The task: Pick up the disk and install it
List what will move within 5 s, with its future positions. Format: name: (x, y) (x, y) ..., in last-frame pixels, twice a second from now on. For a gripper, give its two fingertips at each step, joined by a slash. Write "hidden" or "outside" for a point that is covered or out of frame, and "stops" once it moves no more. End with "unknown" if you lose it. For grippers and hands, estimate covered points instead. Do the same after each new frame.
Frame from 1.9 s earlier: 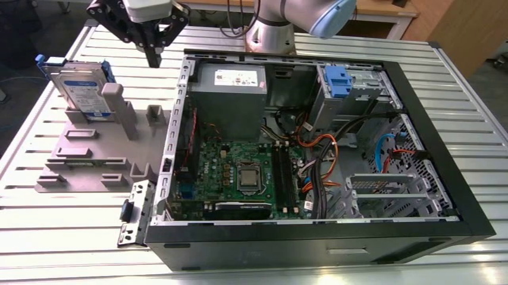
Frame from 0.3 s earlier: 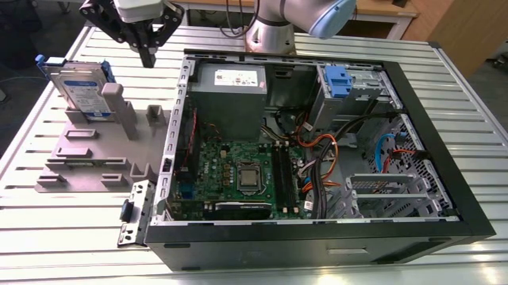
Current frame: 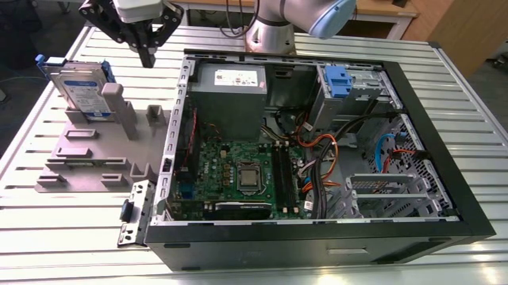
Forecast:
gripper: (151, 64)/(150, 64) (149, 64)/(149, 64) (148, 64)/(148, 64) (147, 64)/(147, 64) (146, 64)/(146, 64) (145, 64)/(145, 64) (144, 65)/(144, 65) (143, 65)/(142, 65) stops

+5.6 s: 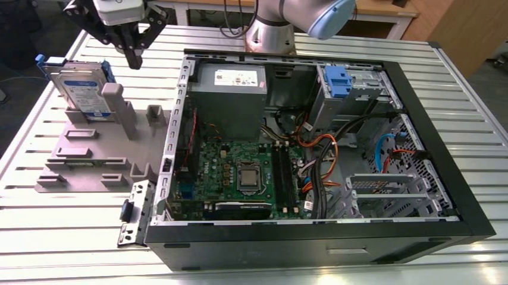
gripper: (138, 65)/(137, 65) (137, 66)/(136, 65) (136, 66)/(135, 66) (135, 66)/(134, 66) (133, 66)/(133, 66) (132, 66)/(132, 66) (131, 66)/(131, 66) (129, 67)/(128, 67) stops

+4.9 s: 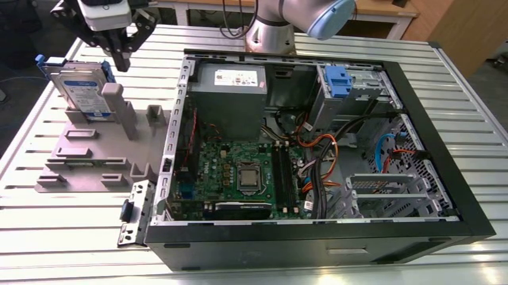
gripper: (125, 68)/(125, 68) (125, 68)/(125, 68) (125, 68)/(124, 68) (124, 68)/(123, 68) (122, 68)/(122, 68) (120, 68)/(120, 68) (118, 67)/(117, 67) (115, 67)/(114, 67) (110, 67)/(109, 67) (106, 66)/(106, 66) (101, 65)/(101, 65)

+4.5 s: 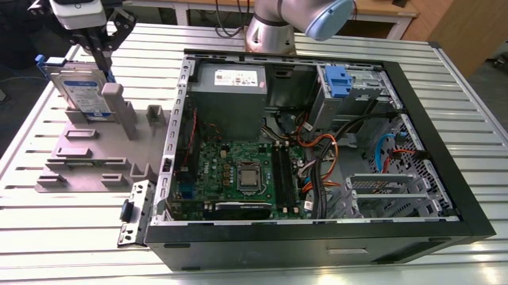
gripper: (106, 66)/(106, 66) (101, 65)/(101, 65) (94, 65)/(94, 65) (90, 65)/(90, 65) (86, 64)/(86, 64) (81, 63)/(81, 63) (79, 62)/(78, 62) (74, 60)/(73, 60) (69, 59)/(69, 59) (66, 57)/(65, 57) (62, 55)/(61, 55)

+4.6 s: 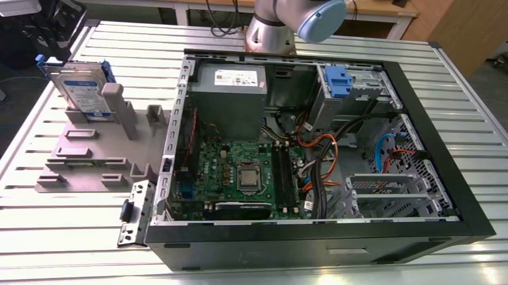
gripper: (65, 56)/(65, 56) (61, 55)/(61, 54) (57, 52)/(56, 52) (52, 52)/(52, 52) stops

